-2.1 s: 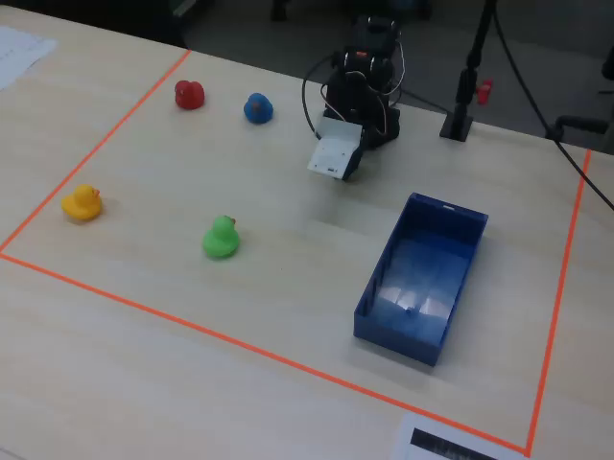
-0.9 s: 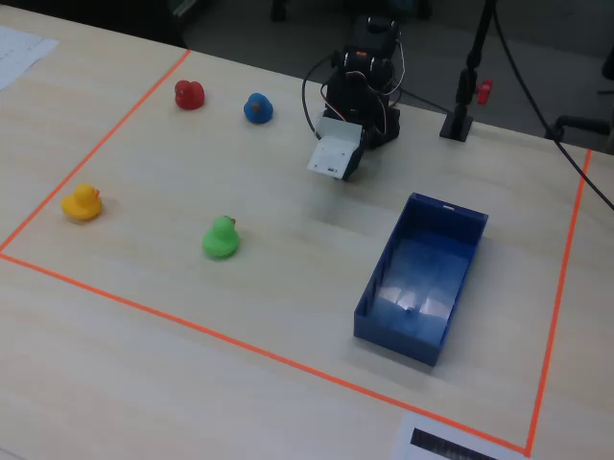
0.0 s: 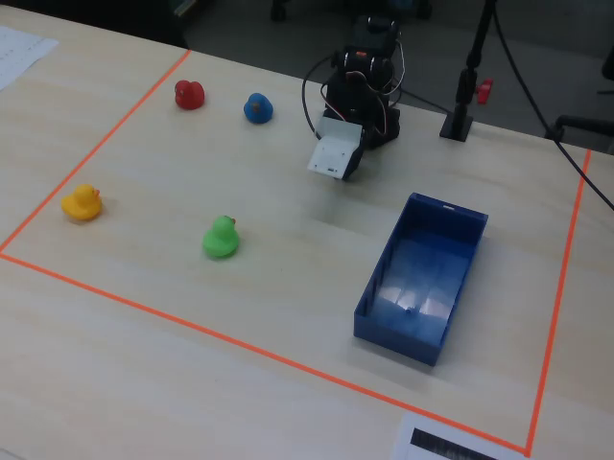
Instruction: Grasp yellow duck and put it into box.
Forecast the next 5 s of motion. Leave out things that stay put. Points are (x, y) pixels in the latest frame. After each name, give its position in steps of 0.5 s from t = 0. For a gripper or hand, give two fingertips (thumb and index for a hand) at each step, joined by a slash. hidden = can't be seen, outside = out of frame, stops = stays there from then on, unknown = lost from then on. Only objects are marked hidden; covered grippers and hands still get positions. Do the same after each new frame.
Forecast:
gripper: (338, 180)/(339, 181) (338, 180)/(338, 180) (329, 187)/(329, 187) (305, 177)/(305, 177) (212, 171)/(212, 172) (160, 157)/(160, 157) (148, 156)/(150, 161) (136, 160)/(138, 174) (109, 168)/(111, 184) (109, 170)/(112, 189) (96, 171)/(97, 190)

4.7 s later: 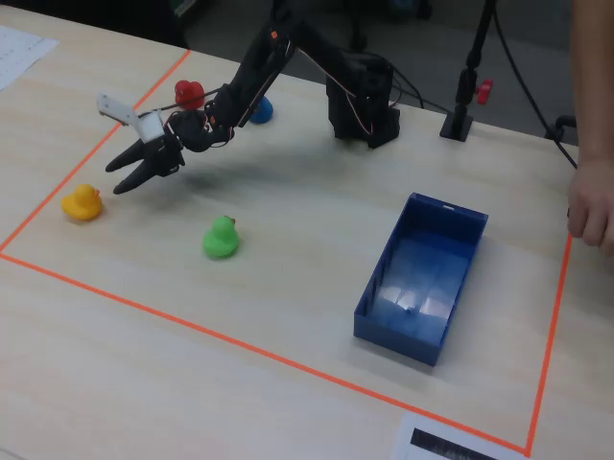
yellow rubber duck: (83, 203) (83, 203) (83, 203) (83, 203) (81, 199) (120, 175) (247, 163) (358, 166) (435, 204) (435, 235) (417, 264)
human hand: outside outside (612, 230)/(611, 268) (612, 234)/(602, 268) (612, 229)/(609, 254) outside outside outside outside outside outside
gripper: (104, 172)/(106, 191) (92, 175)/(93, 195) (81, 177)/(80, 198) (76, 186)/(75, 208) (75, 192)/(75, 195) (96, 170)/(96, 172) (248, 160)/(249, 163) (353, 167)/(358, 168) (431, 208)/(437, 208) (456, 234)/(481, 236) (417, 213)/(418, 213)

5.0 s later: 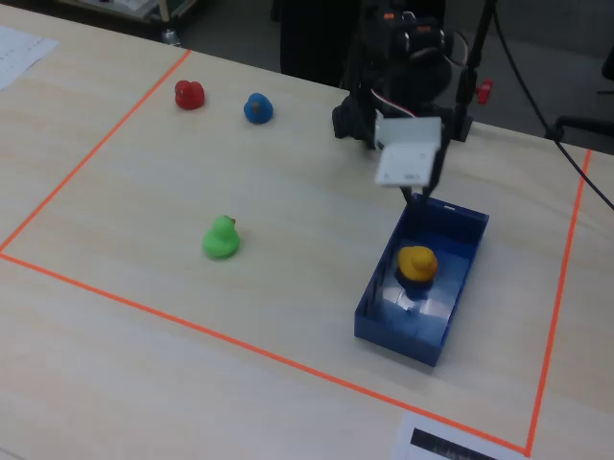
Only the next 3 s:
yellow rubber duck: (417, 264) (424, 264) (430, 264) stops
gripper: (417, 213)/(418, 213) (329, 183)/(329, 183) (340, 184)/(340, 184) stops

